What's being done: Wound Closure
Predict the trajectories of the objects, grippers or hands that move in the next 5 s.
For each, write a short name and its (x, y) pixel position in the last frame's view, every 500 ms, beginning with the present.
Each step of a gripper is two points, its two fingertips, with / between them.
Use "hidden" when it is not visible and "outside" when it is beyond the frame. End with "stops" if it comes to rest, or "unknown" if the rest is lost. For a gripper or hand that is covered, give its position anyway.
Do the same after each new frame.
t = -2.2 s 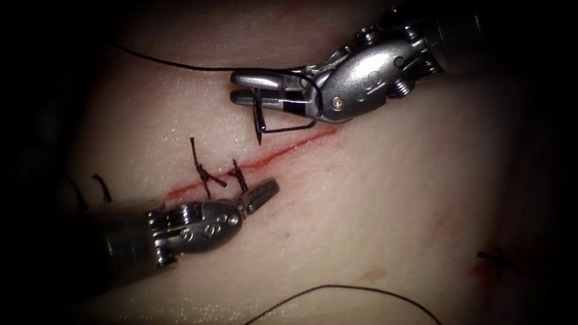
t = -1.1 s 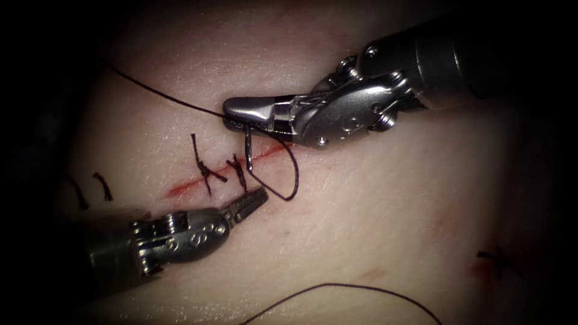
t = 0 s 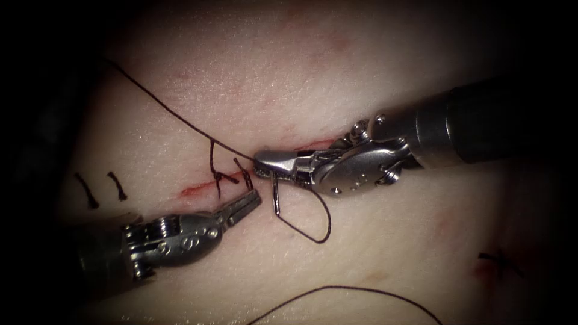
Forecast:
curved suture needle: (275, 188) (273, 171) (272, 154) (275, 135) (267, 133) (253, 133) (250, 126) (252, 126) (255, 136) (259, 147) (262, 155)
black suture thread: (233, 151) (233, 133) (232, 115) (229, 98) (221, 89) (194, 66) (191, 51) (196, 47) (199, 52) (202, 59) (197, 66)
left gripper: (256, 190)/(260, 200) (262, 188)/(267, 199) (270, 186)/(275, 197) (287, 184)/(292, 194) (279, 194)/(283, 202) (276, 205)/(279, 211) (275, 209)/(277, 215) (273, 213)/(275, 218) (269, 218)/(271, 222) (264, 223)/(266, 227) (262, 220)/(265, 225)
right gripper: (255, 157)/(254, 169) (253, 143)/(252, 157) (252, 129)/(251, 144) (254, 112)/(253, 129) (247, 107)/(247, 125) (224, 104)/(225, 120) (224, 97)/(223, 111) (227, 99)/(226, 111) (231, 109)/(230, 120) (236, 121)/(234, 132) (239, 127)/(239, 145)

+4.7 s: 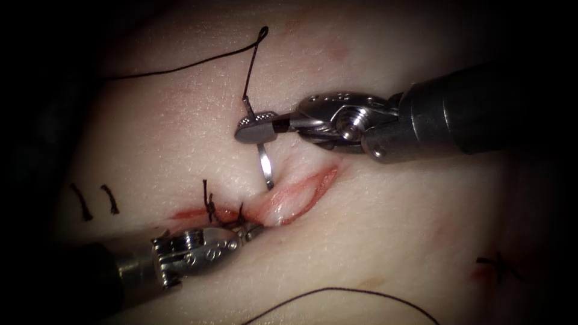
curved suture needle: (261, 152) (262, 158) (263, 164) (265, 171) (271, 180) (278, 190) (285, 200) (272, 164) (272, 161) (271, 158) (275, 163)
black suture thread: (203, 61) (193, 68) (183, 76) (176, 82) (182, 84) (188, 87) (194, 89) (181, 89) (179, 88) (188, 82) (193, 94)
left gripper: (262, 225)/(265, 229) (262, 216)/(266, 223) (263, 207)/(267, 216) (263, 201)/(267, 211) (263, 205)/(267, 213) (263, 208)/(267, 215) (264, 212)/(267, 218) (266, 228)/(271, 243) (285, 180)/(308, 238) (298, 173)/(310, 199) (307, 179)/(314, 193)
right gripper: (238, 125)/(236, 136) (241, 127)/(241, 150) (244, 129)/(245, 164) (246, 133)/(249, 175) (245, 142)/(246, 173) (244, 151)/(243, 171) (247, 162)/(246, 174) (275, 109)/(274, 151) (292, 109)/(290, 150) (298, 113)/(296, 154) (307, 120)/(306, 149)

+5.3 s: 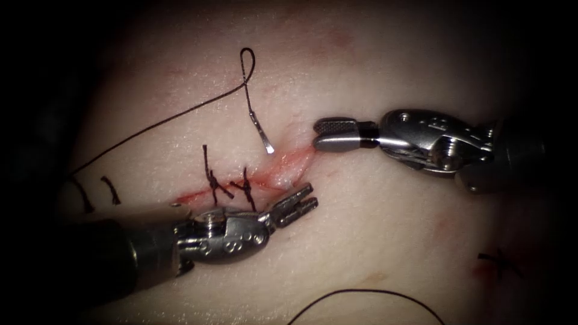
curved suture needle: (279, 169) (292, 233) (293, 253) (283, 212) (290, 209) (297, 207) (304, 204) (304, 207) (314, 196) (325, 188) (327, 184)
black suture thread: (194, 108) (176, 172) (196, 147) (228, 95) (233, 99) (238, 103) (243, 107) (243, 107) (246, 114) stops
left gripper: (311, 187)/(317, 202) (323, 259)/(327, 277) (325, 284)/(329, 305) (321, 264)/(324, 286) (326, 255)/(330, 277) (332, 247)/(335, 267) (338, 239)/(340, 257) (340, 243)/(342, 261) (314, 234)/(327, 297) (292, 242)/(300, 276) (281, 204)/(284, 217)
right gripper: (314, 125)/(313, 143) (342, 133)/(341, 140) (337, 147)/(340, 166) (333, 152)/(340, 181) (319, 157)/(325, 186) (304, 163)/(309, 190) (290, 169)/(294, 194) (276, 182)/(278, 196) (284, 169)/(284, 178) (295, 151)/(295, 163) (299, 138)/(300, 153)

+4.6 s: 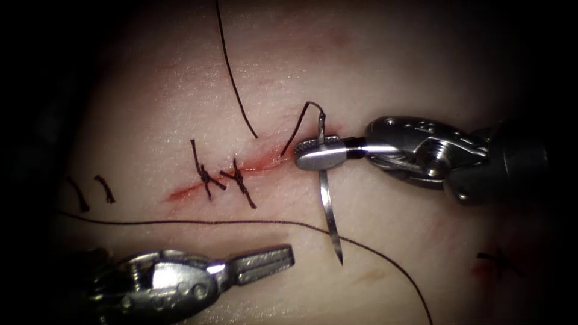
curved suture needle: (326, 189) (328, 182) (328, 179) (326, 179) (318, 174) (299, 164) (281, 153) (270, 152) (263, 156) (264, 154) (270, 147)
black suture thread: (247, 118) (244, 117) (240, 113) (232, 108) (226, 103) (224, 95) (223, 87) (216, 96) (206, 116) (223, 97) (257, 52)
left gripper: (290, 247)/(294, 262) (279, 194)/(282, 206) (275, 160)/(277, 171) (274, 153)/(276, 162) (267, 148)/(268, 157) (264, 153)/(262, 169) (260, 157)/(257, 180) (259, 161)/(254, 186) (258, 163)/(253, 189) (253, 178)/(251, 202) (243, 201)/(247, 224)
right gripper: (295, 150)/(296, 162) (300, 135)/(301, 150) (302, 125)/(302, 143) (300, 125)/(300, 143) (291, 120)/(292, 138) (275, 109)/(275, 128) (259, 97)/(258, 117) (248, 102)/(247, 121) (241, 116)/(240, 134) (243, 119)/(242, 136) (251, 115)/(250, 131)

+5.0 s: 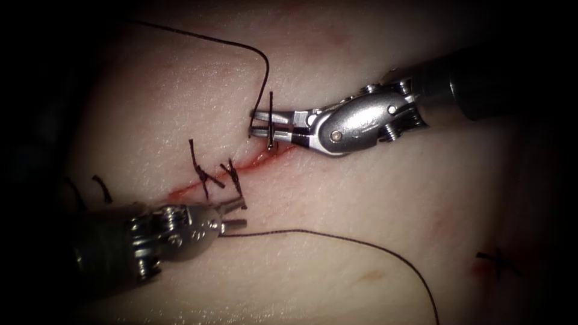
curved suture needle: (270, 147) (268, 144) (266, 141) (265, 141) (265, 143) (263, 146) (262, 144) (259, 148) (262, 157) (264, 174) (265, 177)
black suture thread: (257, 52) (250, 55) (243, 58) (244, 56) (250, 51) (242, 48) (235, 56) (234, 64) (243, 71) (243, 69) (235, 70)
left gripper: (243, 201)/(247, 224) (254, 205)/(257, 223) (266, 208)/(268, 222) (271, 210)/(272, 222) (272, 211)/(273, 223) (269, 215)/(271, 226) (271, 217)/(273, 227) (271, 222)/(273, 230) (268, 229)/(270, 235) stops
right gripper: (251, 115)/(250, 131) (247, 114)/(246, 131) (243, 112)/(243, 131) (241, 108)/(241, 127) (241, 102)/(240, 120) (238, 102)/(238, 118) (236, 97)/(235, 114) (231, 107)/(231, 121) (233, 120)/(233, 132) (234, 145)/(234, 156) (243, 153)/(245, 166)

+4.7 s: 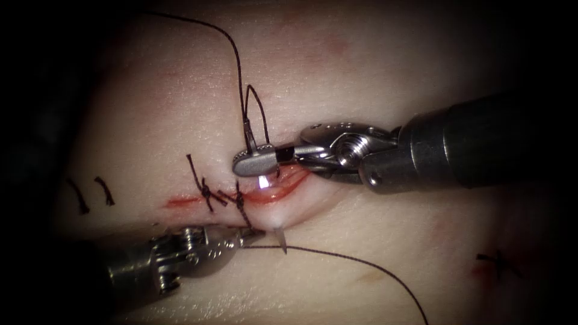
curved suture needle: (264, 182) (266, 174) (267, 166) (266, 158) (266, 159) (269, 166) (274, 177) (281, 207) (277, 268) (257, 278) (226, 274)
black suture thread: (239, 65) (232, 74) (225, 83) (217, 80) (215, 79) (217, 79) (222, 79) (223, 82) (219, 86) (217, 87) (220, 90)
left gripper: (264, 231)/(265, 237) (269, 227)/(273, 241) (275, 224)/(280, 245) (273, 210)/(278, 239) (273, 193)/(280, 231) (282, 194)/(288, 229) (296, 208)/(300, 231) (303, 234)/(305, 252) (290, 298)/(291, 306) outside outside
right gripper: (234, 158)/(234, 169) (249, 149)/(253, 164) (264, 140)/(272, 158) (275, 137)/(283, 157) (275, 140)/(284, 159) (278, 142)/(288, 162) (283, 143)/(294, 164) (290, 146)/(302, 167) (297, 151)/(310, 176) (303, 164)/(306, 176) (280, 166)/(284, 220)

